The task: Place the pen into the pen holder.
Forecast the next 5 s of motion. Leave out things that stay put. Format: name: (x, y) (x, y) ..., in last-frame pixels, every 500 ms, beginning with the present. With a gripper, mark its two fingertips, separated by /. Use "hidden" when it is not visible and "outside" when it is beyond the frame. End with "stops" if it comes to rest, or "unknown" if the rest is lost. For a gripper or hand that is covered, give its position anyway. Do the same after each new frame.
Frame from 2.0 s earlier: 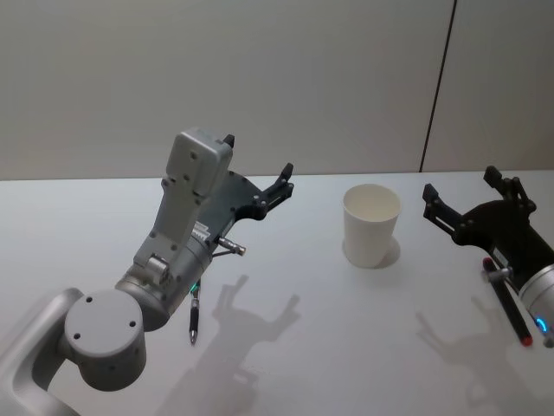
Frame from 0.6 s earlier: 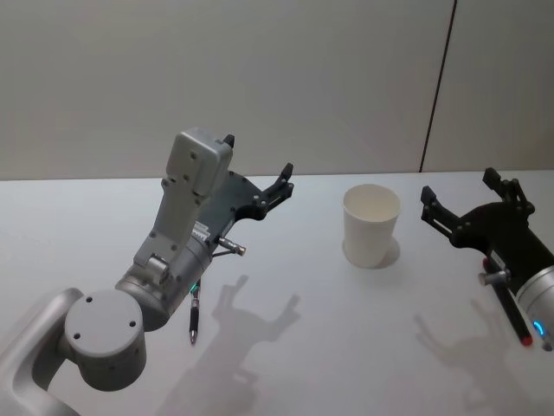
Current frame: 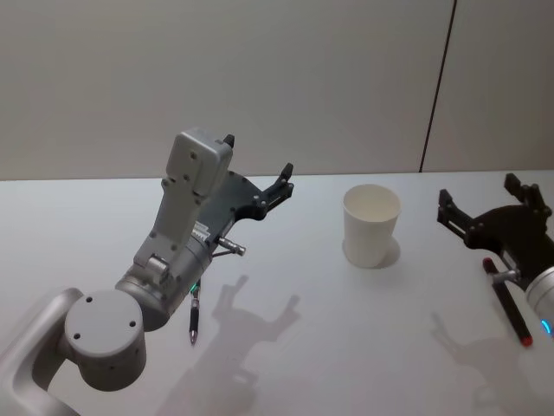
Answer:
right gripper: (443, 191)/(510, 175) (465, 202)/(531, 187) (484, 212)/(549, 198) (486, 219)/(549, 205) (483, 222)/(544, 210) (481, 234)/(541, 224) (479, 247)/(537, 237) (472, 255)/(529, 248) (465, 262)/(520, 257) (464, 265)/(508, 261) (471, 264)/(497, 262)

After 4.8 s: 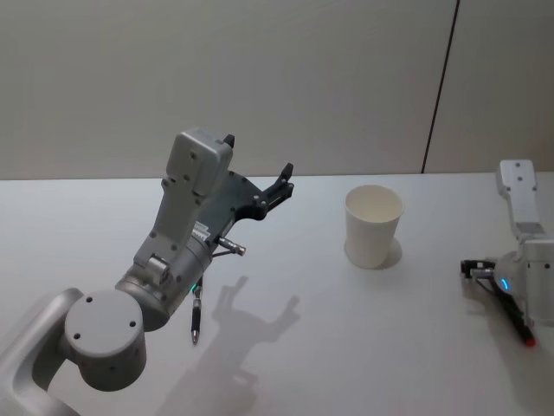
black marker with red ends: (507, 302) (496, 305) (495, 281) (491, 252) (483, 218) (474, 183) (461, 150) (430, 131) (409, 129) (401, 136) (394, 143)
right gripper: (467, 264)/(500, 262) (476, 264)/(491, 263) (476, 235)/(491, 235) (473, 201)/(488, 202) (466, 163)/(482, 163) (459, 125)/(475, 123) (446, 90)/(463, 87) (416, 73)/(434, 70) (398, 72)/(415, 69) (393, 80)/(409, 77) (386, 88)/(402, 85)

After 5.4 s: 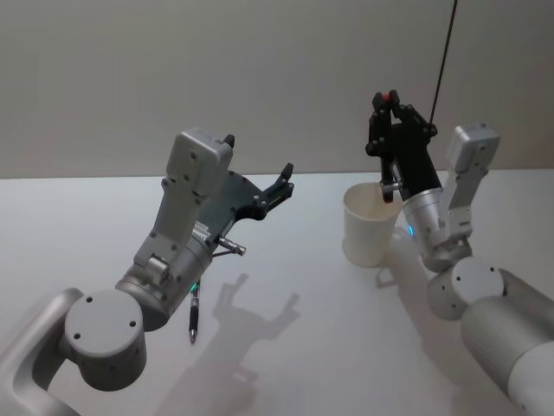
black marker with red ends: (387, 148) (383, 159) (382, 167) (371, 185) (358, 208) (361, 210) stops
right gripper: (378, 94)/(394, 92) (375, 106)/(390, 103) (372, 113)/(387, 111) (364, 118)/(387, 114) (359, 120)/(398, 113) (365, 120)/(413, 112) (382, 121)/(437, 112) (419, 127)/(475, 118) (454, 144)/(512, 134) (482, 166)/(538, 158) (502, 184)/(552, 176)

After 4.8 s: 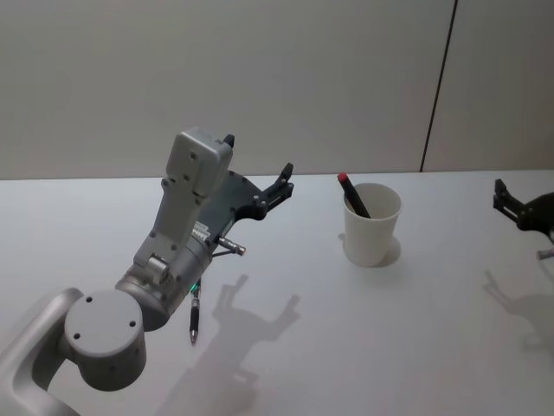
left gripper: (231, 136)/(290, 165) (231, 136)/(290, 165) (229, 139)/(288, 166) (216, 158)/(277, 180) (209, 196)/(268, 211) (195, 242)/(252, 253) (179, 276)/(235, 284) (172, 288)/(226, 296) (171, 295)/(220, 302) (174, 299)/(211, 304) (177, 302)/(203, 307)
right gripper: (499, 180)/(552, 172) (506, 191)/(552, 182) (509, 194)/(552, 185) stops

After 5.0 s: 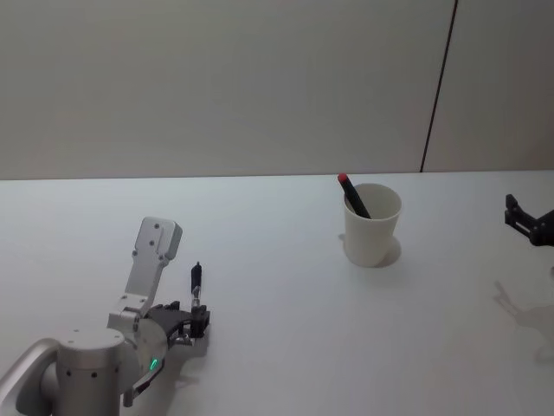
black and silver pen: (196, 303) (191, 298) (187, 287) (185, 251) (211, 217) (256, 202) (305, 193) (354, 184) (390, 194) (407, 205) (412, 207)
left gripper: (177, 302)/(203, 307) (177, 300)/(195, 303) (177, 291)/(188, 293) (176, 257)/(187, 259) (201, 220)/(213, 224) (245, 206)/(256, 211) (292, 196)/(303, 203) (339, 186)/(350, 195) (376, 195)/(385, 205) (394, 203)/(403, 213) (400, 205)/(409, 217)

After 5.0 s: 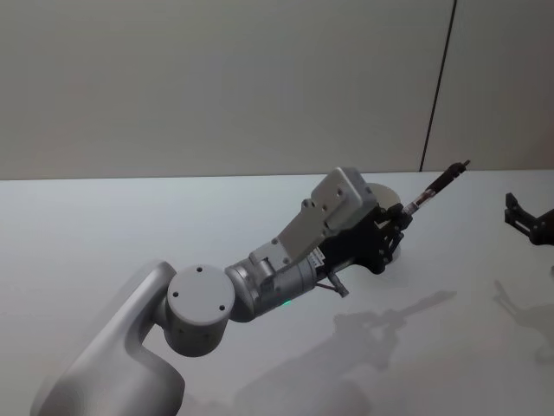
right gripper: (510, 195)/(552, 186) (515, 201)/(552, 197) (520, 207)/(552, 207) (525, 213)/(552, 218) (516, 220)/(552, 227) (505, 209)/(529, 221) (486, 199)/(504, 209) (468, 190)/(480, 196) (449, 180)/(455, 184) (439, 174)/(447, 179) (437, 172)/(445, 176)

